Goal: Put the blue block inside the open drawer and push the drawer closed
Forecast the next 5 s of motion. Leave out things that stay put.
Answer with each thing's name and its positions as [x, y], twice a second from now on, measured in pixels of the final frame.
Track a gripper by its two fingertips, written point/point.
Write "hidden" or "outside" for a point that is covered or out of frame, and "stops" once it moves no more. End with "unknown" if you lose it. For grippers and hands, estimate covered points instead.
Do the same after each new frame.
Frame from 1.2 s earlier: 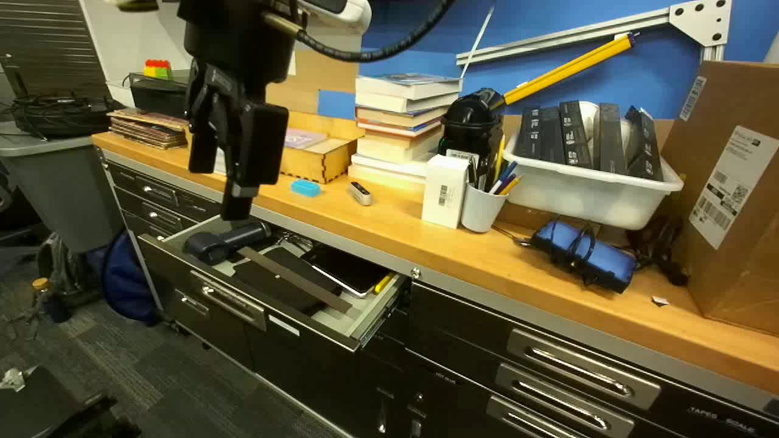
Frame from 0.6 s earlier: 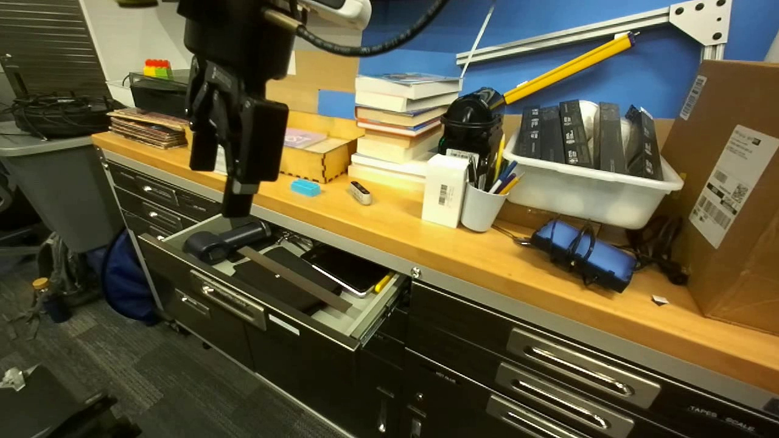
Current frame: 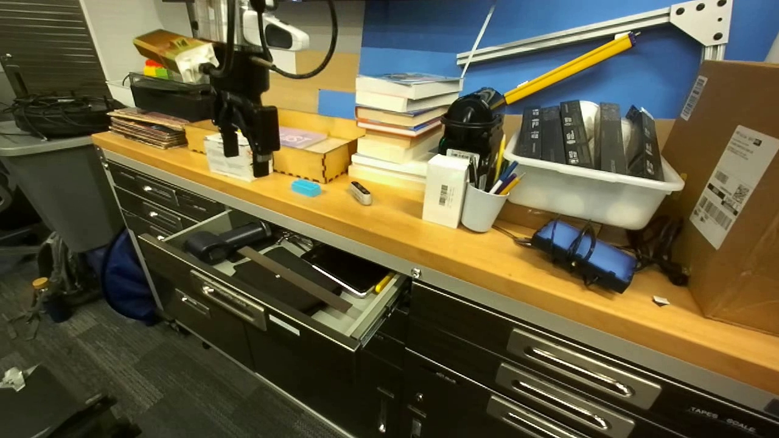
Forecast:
blue block: [306, 187] [306, 187] [306, 187] [305, 190] [304, 192] [302, 196] [294, 213] [279, 247] [269, 272] stops
gripper: [262, 177]/[234, 159] [276, 196]/[250, 183] [309, 190]/[286, 180] [324, 188]/[301, 179] [324, 195]/[303, 186] [318, 197]/[309, 192] [313, 211]/[307, 208] [294, 259]/[290, 254] [279, 273]/[273, 262] [259, 294]/[252, 279] [231, 332]/[221, 314]

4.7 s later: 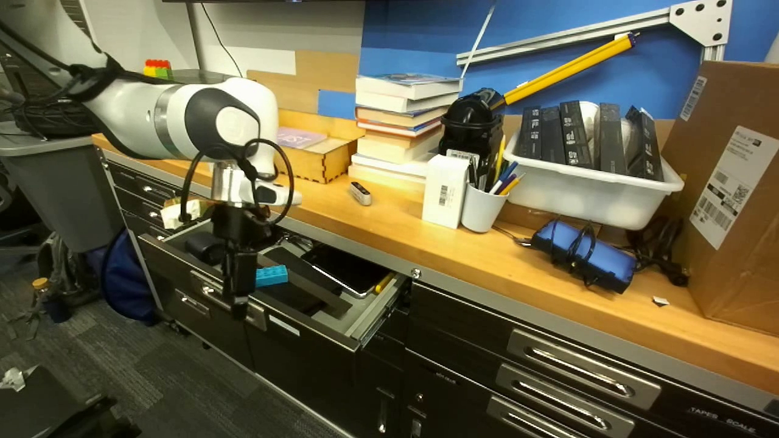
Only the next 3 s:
black drawer with metal handle: [280, 279] [284, 275] [303, 268] [322, 260] [325, 258] stops
gripper: [240, 317]/[231, 299] [239, 328]/[228, 309] [261, 294]/[248, 278] [283, 264]/[269, 252] [288, 257]/[273, 246] [265, 237]/[251, 225] [214, 196]/[197, 186]

